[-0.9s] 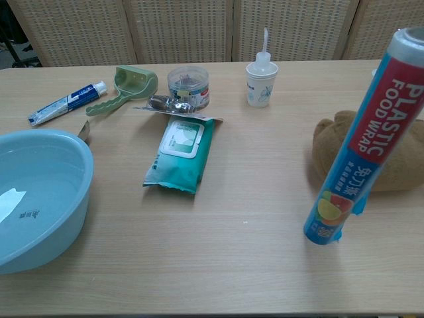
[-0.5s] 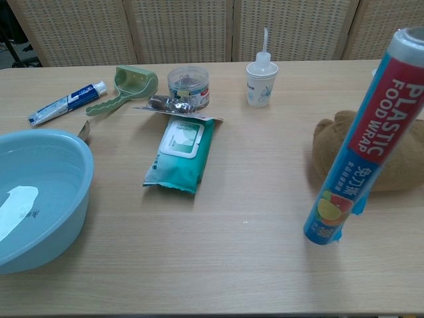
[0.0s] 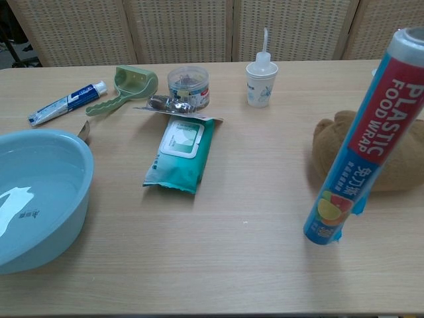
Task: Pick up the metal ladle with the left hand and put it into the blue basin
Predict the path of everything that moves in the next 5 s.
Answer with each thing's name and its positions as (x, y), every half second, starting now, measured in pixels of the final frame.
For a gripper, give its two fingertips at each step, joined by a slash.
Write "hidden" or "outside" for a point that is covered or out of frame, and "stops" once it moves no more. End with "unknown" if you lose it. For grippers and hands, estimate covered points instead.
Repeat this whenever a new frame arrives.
metal ladle: (58, 140) (58, 140) (58, 140) (58, 140) (58, 140) (58, 140) (58, 140) (57, 127) (47, 98) (32, 108) (19, 149)
left gripper: outside outside (9, 123)/(0, 133) (9, 128)/(0, 138) (9, 133)/(0, 143) (11, 135)/(1, 142) (13, 135)/(3, 140) (12, 118)/(6, 124) outside outside outside

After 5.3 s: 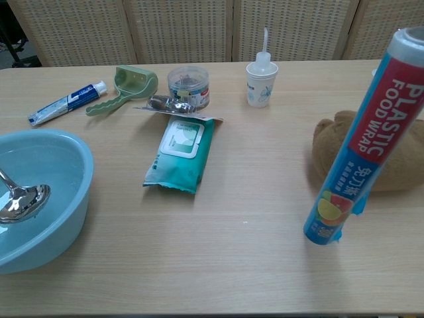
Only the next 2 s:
metal ladle: (15, 192) (19, 212) (30, 196) (38, 175) (33, 168)
left gripper: outside (0, 137)/(0, 144) (1, 132)/(0, 139) (3, 121)/(0, 129) outside

